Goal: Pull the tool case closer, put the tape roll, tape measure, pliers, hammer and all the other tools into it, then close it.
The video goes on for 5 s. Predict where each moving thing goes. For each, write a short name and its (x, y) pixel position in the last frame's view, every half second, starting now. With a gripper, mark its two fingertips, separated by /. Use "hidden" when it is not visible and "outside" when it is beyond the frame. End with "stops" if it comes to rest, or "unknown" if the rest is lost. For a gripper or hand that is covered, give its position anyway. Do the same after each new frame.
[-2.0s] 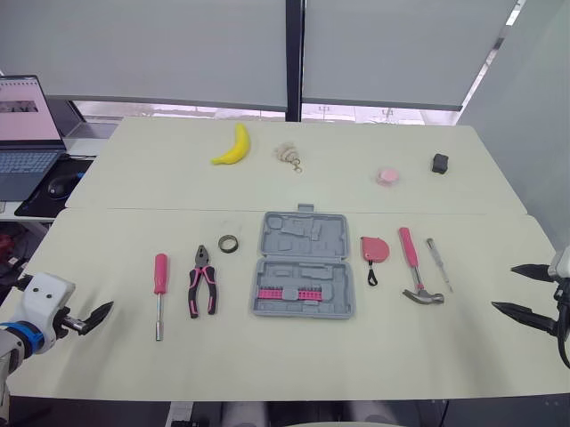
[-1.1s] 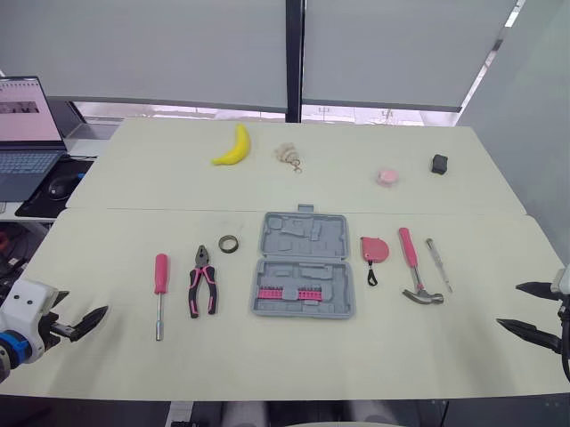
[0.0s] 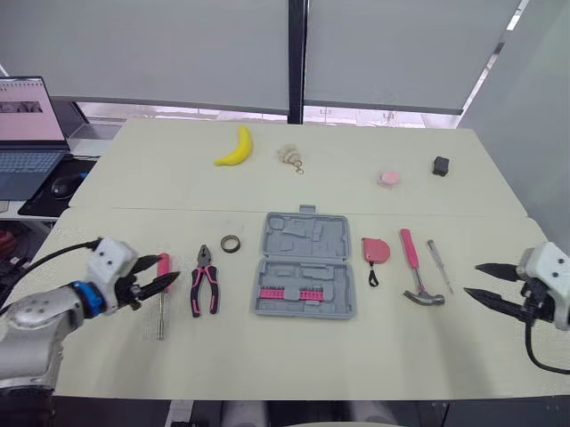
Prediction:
grey plastic tool case: (304, 264) (304, 264) (304, 264) (303, 265) (303, 267) (305, 289) (303, 300) (304, 318) (302, 322) (301, 327) (299, 333)
left gripper: (180, 272)/(163, 257) (244, 254)/(239, 251) (257, 254)/(254, 251) (260, 255)/(256, 253) (265, 258)/(262, 255) (266, 279)/(263, 277) (261, 291)/(257, 288) (261, 308)/(257, 305) (259, 311)/(256, 308) (258, 314)/(254, 312) (256, 320)/(252, 317)
right gripper: (463, 288)/(475, 267) (389, 265)/(392, 262) (360, 254)/(363, 252) (347, 257)/(351, 254) (341, 262)/(345, 260) (346, 286)/(350, 284) (345, 292)/(348, 289) (347, 310)/(351, 308) (346, 315)/(350, 313) (345, 320)/(349, 317) (344, 324)/(348, 321)

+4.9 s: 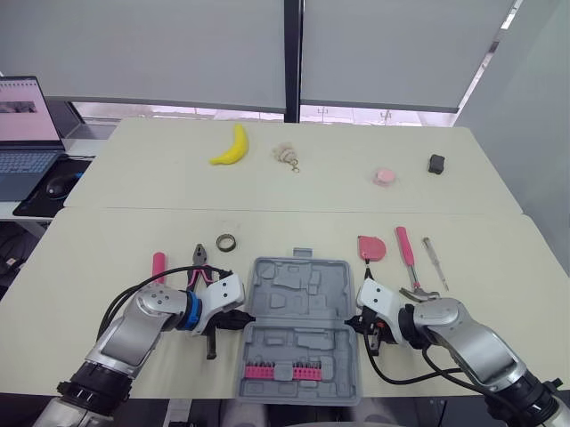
grey plastic tool case: (299, 332) (299, 336) (301, 343) (301, 347) stops
left gripper: (256, 319)/(252, 317) (256, 323)/(252, 320) (256, 330)/(253, 327) (256, 334)/(252, 331) (255, 338)/(251, 335) (246, 320)/(242, 316) (222, 304)/(217, 300) (176, 293)/(166, 287) (142, 289)/(126, 280) (128, 296)/(103, 283) (114, 302)/(80, 285)
right gripper: (344, 323)/(347, 320) (345, 327)/(348, 325) (347, 334)/(351, 331) (347, 337)/(351, 334) (347, 340)/(351, 337) (366, 329)/(369, 327) (393, 319)/(397, 316) (434, 310)/(438, 304) (463, 304)/(469, 292) (472, 303)/(483, 281) (482, 302)/(497, 269)

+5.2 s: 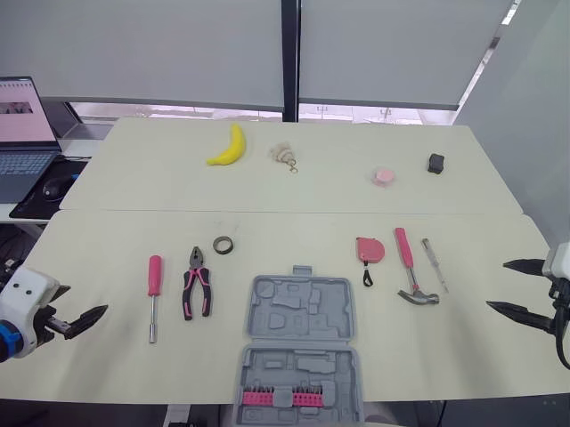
left gripper: (109, 305)/(71, 286) (111, 299)/(75, 281) (149, 283)/(123, 255) (209, 264)/(198, 236) (226, 259)/(219, 239) (235, 256)/(228, 238) (237, 250)/(231, 236) stops
right gripper: (486, 302)/(502, 264) (482, 303)/(499, 266) (389, 278)/(403, 233) (356, 286)/(371, 243) (345, 293)/(360, 250) (342, 298)/(357, 255) (341, 302)/(356, 259) (340, 303)/(356, 259) (339, 301)/(355, 258) (338, 300)/(354, 257) (338, 306)/(354, 262)

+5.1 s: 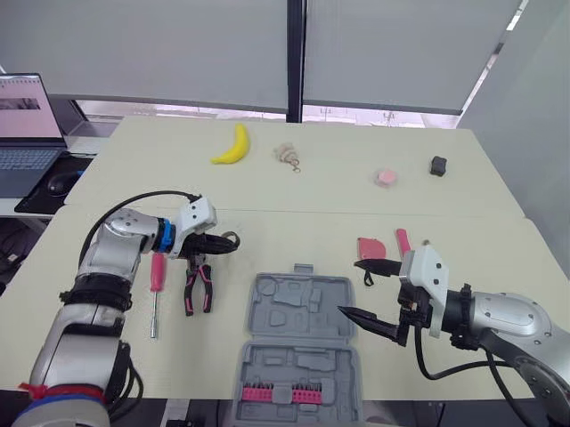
black tape roll: (230, 240) (269, 277) (270, 280) (266, 284) stops
left gripper: (238, 247)/(233, 239) (276, 286)/(273, 278) (278, 287)/(275, 278) (274, 293)/(272, 284) (275, 285)/(272, 274) (277, 277)/(273, 264) (278, 278)/(276, 266) (278, 287)/(278, 273) (273, 281)/(272, 266) (214, 296)/(200, 283) (142, 318)/(112, 306)
right gripper: (338, 307)/(354, 263) (336, 310)/(352, 268) (337, 315)/(353, 271) (337, 315)/(354, 271) (337, 315)/(354, 272) (337, 316)/(354, 272) (338, 316)/(354, 272) (338, 316)/(354, 272) (338, 317)/(354, 273) (383, 320)/(402, 280) (438, 323)/(462, 288)

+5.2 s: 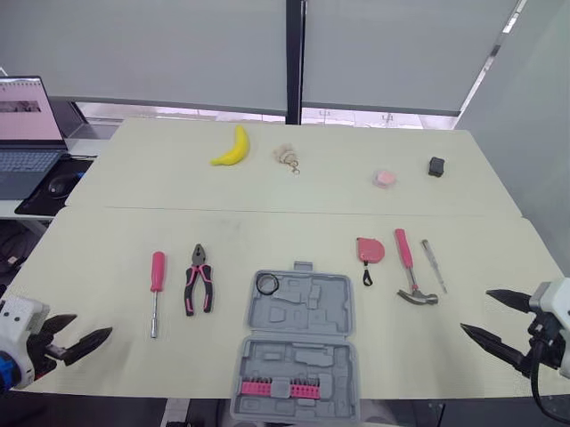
pink tape measure: (371, 252) (371, 252) (371, 252) (371, 252) (366, 252) (365, 256) (370, 273) (375, 301) (378, 330) (378, 336) (377, 342)
left gripper: (113, 327)/(77, 315) (164, 320)/(140, 294) (215, 312)/(202, 274) (262, 307)/(259, 260) (276, 302)/(274, 254) (281, 305)/(282, 256) (273, 323)/(277, 272) (265, 347)/(275, 293) (260, 368)/(277, 311) (263, 371)/(280, 313) (266, 375)/(283, 315)
right gripper: (460, 324)/(485, 292) (424, 311)/(450, 282) (388, 299)/(414, 272) (361, 278)/(385, 264) (356, 275)/(375, 265) (359, 273)/(367, 269) (370, 290)/(377, 287) (379, 319)/(385, 316) (384, 349)/(390, 340) (388, 353)/(393, 329) (392, 357)/(397, 318)

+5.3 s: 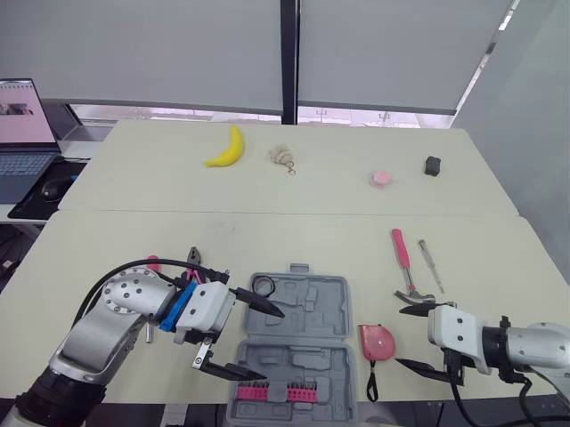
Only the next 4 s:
pink tape measure: (377, 345) (377, 345) (377, 345) (377, 345) (386, 338) (392, 329) (380, 310) (350, 294) (338, 294)
left gripper: (267, 377)/(285, 317) (269, 380)/(287, 318) (270, 383)/(290, 320) (272, 385)/(292, 321) (281, 367)/(294, 306) (289, 348)/(296, 289) (292, 324)/(292, 271) (278, 317)/(280, 267) (262, 331)/(267, 280)
right gripper: (395, 359)/(399, 311) (388, 361)/(390, 314) (381, 362)/(381, 317) (375, 363)/(372, 319) (384, 356)/(382, 316) (390, 347)/(388, 309) (378, 327)/(375, 290) (349, 310)/(347, 275) (336, 307)/(337, 275)

